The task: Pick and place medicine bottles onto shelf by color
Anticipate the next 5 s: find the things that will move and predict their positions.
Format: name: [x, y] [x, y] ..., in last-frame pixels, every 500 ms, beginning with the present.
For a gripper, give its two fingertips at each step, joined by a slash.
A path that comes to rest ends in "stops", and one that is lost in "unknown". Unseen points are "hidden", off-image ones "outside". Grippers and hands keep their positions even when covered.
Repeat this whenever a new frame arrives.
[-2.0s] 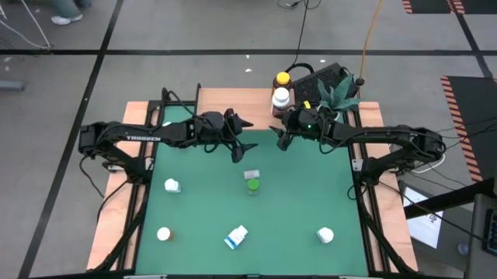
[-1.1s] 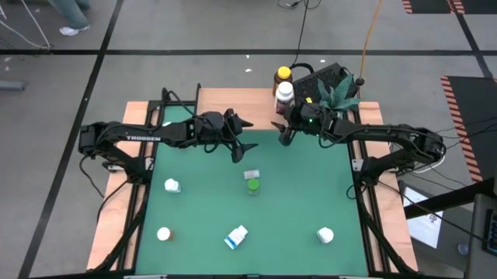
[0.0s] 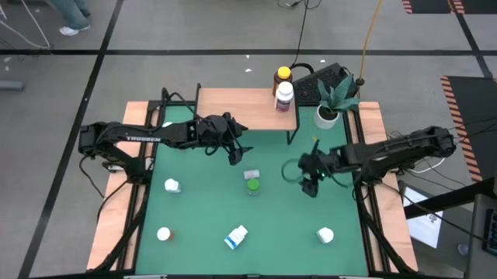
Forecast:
clear bottle with green cap: [253, 187] [253, 187] [253, 187] [253, 187] [254, 186] [260, 184] [269, 177] [270, 177] [270, 177] [270, 174] [270, 165]
robot's left gripper: [248, 129]/[253, 147] [247, 126]/[253, 144] [245, 119]/[251, 138] [244, 119]/[250, 137] [243, 120]/[250, 137] [243, 126]/[247, 145] [263, 160]/[256, 179] [268, 172]/[256, 189] [271, 166]/[262, 183] [273, 173]/[262, 191] [274, 163]/[270, 177]
robot's right gripper: [299, 185]/[302, 175] [277, 188]/[279, 176] [259, 180]/[259, 167] [251, 191]/[250, 176] [252, 190]/[250, 179] [262, 187]/[258, 176] [275, 181]/[270, 169] [275, 181]/[270, 169] [276, 181]/[270, 169] [276, 181]/[270, 169] [271, 171]/[268, 159]

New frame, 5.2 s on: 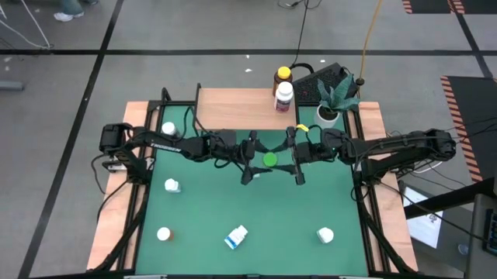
clear bottle with green cap: [269, 161] [271, 142] [266, 135] [265, 131] [264, 131] [260, 153] [259, 184] [266, 186] stops
robot's left gripper: [274, 152]/[273, 169] [270, 135]/[273, 154] [267, 129]/[275, 146] [262, 126]/[270, 138] [263, 127]/[269, 138] [265, 156]/[262, 169] [263, 187]/[252, 195] [269, 193]/[257, 198] [266, 195]/[254, 200] [266, 195]/[254, 199] [272, 191]/[261, 197]
robot's right gripper: [269, 165]/[267, 153] [267, 143]/[270, 132] [264, 133]/[268, 125] [264, 127]/[270, 120] [265, 130]/[271, 120] [282, 167]/[280, 150] [279, 185]/[272, 168] [280, 191]/[269, 176] [275, 188]/[266, 173] [271, 194]/[260, 180] [270, 192]/[262, 182]

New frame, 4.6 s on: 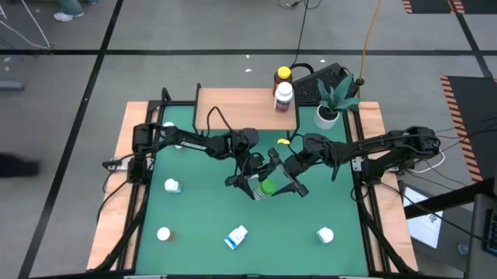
clear bottle with green cap: [265, 189] [269, 187] [271, 170] [280, 129] [281, 117] stops
robot's left gripper: [266, 195]/[254, 199] [274, 189]/[263, 197] [270, 160]/[261, 175] [242, 122]/[249, 141] [234, 120]/[242, 139] [234, 121]/[242, 139] [220, 124]/[231, 141] [184, 127]/[202, 140] [160, 119]/[179, 129] [159, 124]/[176, 132] [162, 123]/[176, 129]
robot's right gripper: [271, 194]/[260, 180] [269, 191]/[262, 181] [268, 175]/[264, 164] [275, 119]/[281, 110] [273, 113]/[279, 105] [273, 114]/[280, 104] [282, 117]/[288, 104] [287, 129]/[290, 112] [290, 124]/[295, 108] [291, 123]/[296, 106] [292, 116]/[298, 100]

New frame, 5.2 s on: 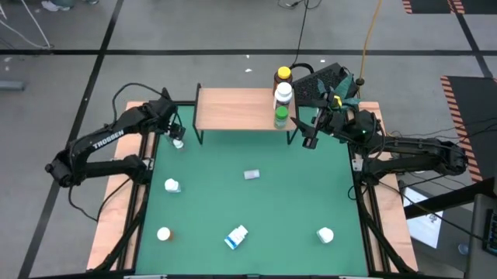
clear white-capped bottle with red pills: [171, 133] [172, 131] [182, 115] [218, 126] [233, 133] [236, 132] [239, 129] [244, 128] [247, 134] [248, 138] [245, 133]
robot's left gripper: [163, 125]/[175, 130] [163, 120]/[174, 124] [171, 105]/[181, 111] [210, 114]/[216, 124] [230, 121]/[236, 132] [235, 116]/[240, 128] [236, 114]/[242, 126] [230, 126]/[235, 142] [233, 136]/[240, 154] [237, 132]/[243, 151] [237, 123]/[244, 142]
robot's right gripper: [292, 115]/[298, 99] [292, 116]/[298, 100] [277, 125]/[278, 107] [252, 137]/[250, 118] [242, 148]/[239, 127] [242, 145]/[240, 125] [243, 141]/[241, 126] [251, 139]/[246, 125] [253, 142]/[247, 127] stops

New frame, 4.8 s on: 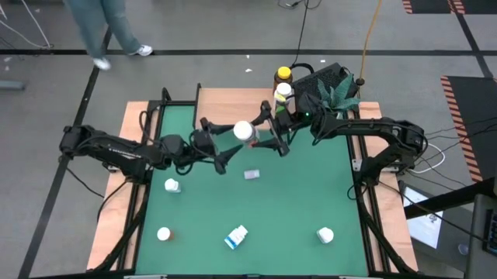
robot's left gripper: [236, 124]/[243, 143] [239, 126]/[244, 146] [246, 129]/[250, 150] [246, 128]/[249, 149] [245, 127]/[250, 144] [244, 126]/[250, 143] [242, 127]/[248, 142] [241, 126]/[247, 141] [240, 127]/[246, 141] [241, 131]/[247, 146] [242, 134]/[247, 149]
robot's right gripper: [253, 144]/[246, 128] [250, 143]/[244, 126] [249, 147]/[243, 130] [249, 146]/[243, 129] [249, 141]/[244, 122] [252, 138]/[248, 119] [259, 125]/[258, 105] [263, 117]/[265, 96] [252, 116]/[252, 96] [241, 141]/[240, 123] [242, 142]/[243, 123]

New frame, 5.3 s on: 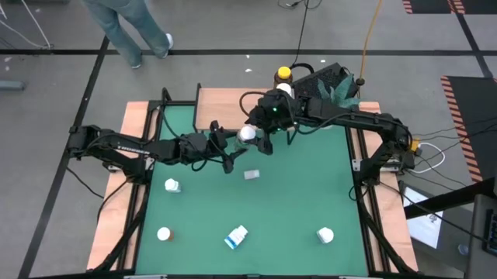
clear white-capped bottle with red pills: [245, 139] [246, 132] [254, 96] [255, 81] [260, 86] stops
robot's left gripper: [242, 134]/[247, 149] [241, 133]/[247, 149] [233, 121]/[243, 138] [234, 118]/[243, 135] [234, 116]/[243, 133] [234, 116]/[243, 133] [234, 116]/[243, 133] [214, 111]/[225, 128] [187, 117]/[199, 131] [206, 132]/[214, 149] [177, 159]/[184, 175]
robot's right gripper: [245, 141]/[246, 123] [245, 137]/[246, 125] [257, 89]/[261, 76] [255, 81]/[259, 71] [258, 87]/[261, 76] [257, 86]/[260, 75] [256, 87]/[260, 74] [260, 86]/[265, 72] [255, 150]/[255, 134] [270, 169]/[269, 154] [268, 172]/[267, 157]

